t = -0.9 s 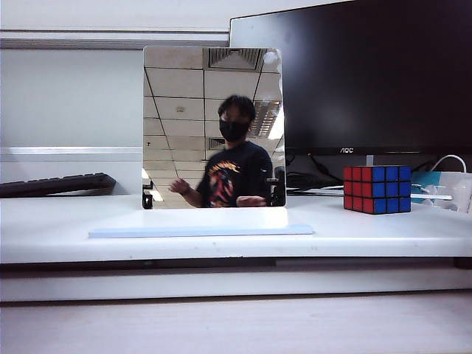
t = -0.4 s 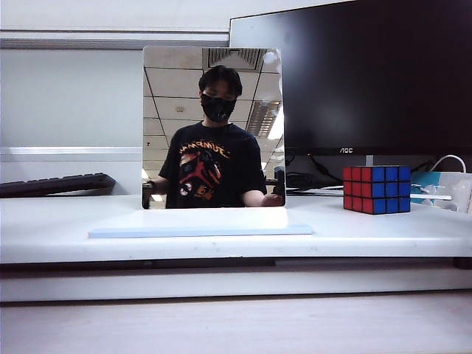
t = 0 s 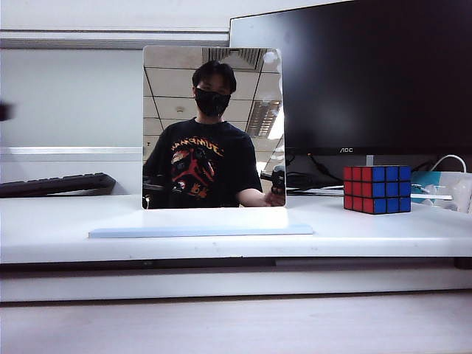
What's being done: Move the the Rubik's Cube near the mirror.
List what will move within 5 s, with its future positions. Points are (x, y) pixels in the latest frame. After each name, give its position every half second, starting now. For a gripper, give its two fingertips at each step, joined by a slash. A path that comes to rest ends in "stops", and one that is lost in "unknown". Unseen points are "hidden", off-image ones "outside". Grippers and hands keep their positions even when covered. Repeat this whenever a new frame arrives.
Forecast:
Rubik's Cube: (377, 190) (377, 190) (377, 190) (349, 173) (244, 171) (233, 178) (235, 183) (220, 193) (221, 194) (217, 194) (216, 194)
robot's left gripper: (6, 115)/(6, 114) (29, 103)/(29, 103) (30, 103)/(30, 103) (30, 103)/(30, 103) (1, 116)/(1, 116) outside outside outside outside outside outside
robot's right gripper: outside (462, 65)/outside (363, 143)/(416, 152) (358, 181)/(395, 186) (219, 160)/(261, 169) (195, 173)/(240, 174) (205, 174)/(253, 179) (187, 183)/(235, 187) (189, 178)/(244, 184) (188, 96)/(259, 104) outside

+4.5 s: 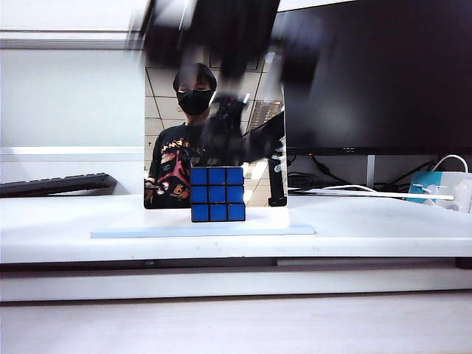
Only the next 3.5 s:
robot's right gripper: (191, 85)/(263, 94) outside outside outside outside outside stops

